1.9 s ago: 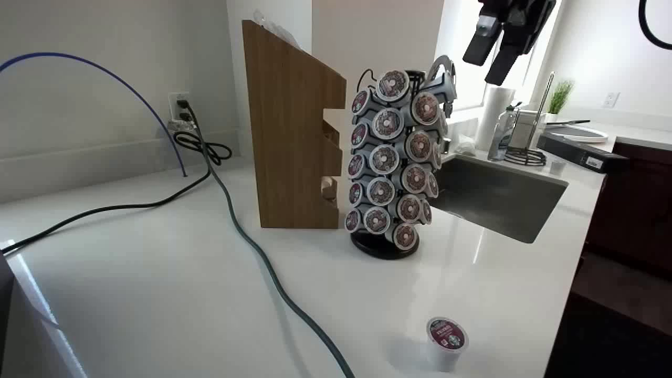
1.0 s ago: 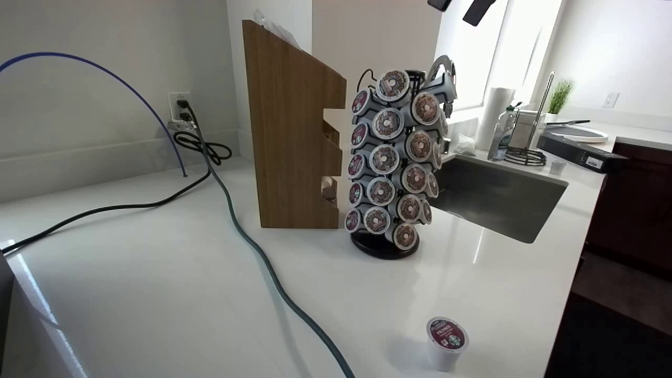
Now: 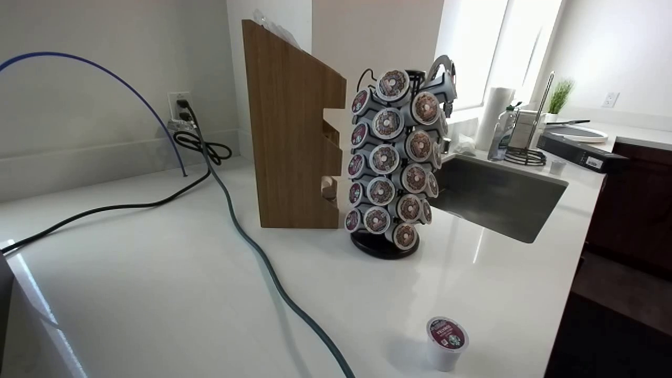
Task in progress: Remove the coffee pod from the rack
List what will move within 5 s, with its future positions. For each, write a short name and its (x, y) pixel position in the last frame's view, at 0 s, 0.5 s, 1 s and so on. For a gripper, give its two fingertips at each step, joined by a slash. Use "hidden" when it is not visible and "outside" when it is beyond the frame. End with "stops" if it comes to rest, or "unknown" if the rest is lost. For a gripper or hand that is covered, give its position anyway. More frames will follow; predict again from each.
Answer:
gripper: outside outside (485, 31)/(437, 38) (477, 80)/(433, 92) (477, 90)/(433, 102) (470, 94)/(425, 104) (466, 100)/(421, 109) (458, 106)/(414, 118) (455, 105)/(411, 116) (446, 105)/(408, 116) (444, 105)/(406, 117)

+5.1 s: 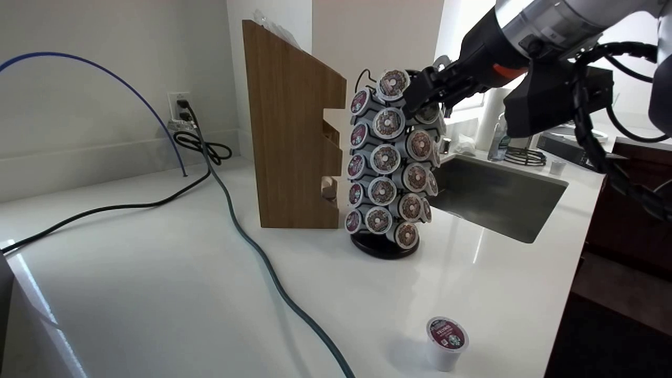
white coffee pod with brown lid: (423, 109) (423, 109) (421, 108) (432, 109) (446, 122) (448, 155) (461, 179) (468, 200) (475, 236) (478, 273) (475, 296)
gripper: (442, 106)/(406, 116) (433, 107)/(405, 113) (434, 106)/(407, 111) (447, 104)/(419, 108) (467, 113)/(440, 113) (467, 160)/(444, 155) (477, 174)/(456, 171) (477, 176)/(456, 173) (493, 235)/(466, 234) (493, 270)/(463, 268) (490, 296)/(460, 295)

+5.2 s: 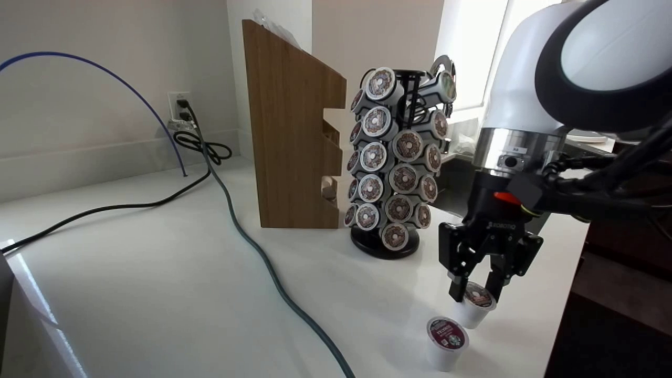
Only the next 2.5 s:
white coffee pod with brown lid: (474, 306) (460, 304) (453, 305) stops
gripper: (488, 301)/(457, 301) (474, 301)/(444, 301) (482, 297)/(432, 298) (497, 272)/(445, 281) (608, 146)/(580, 169) unknown

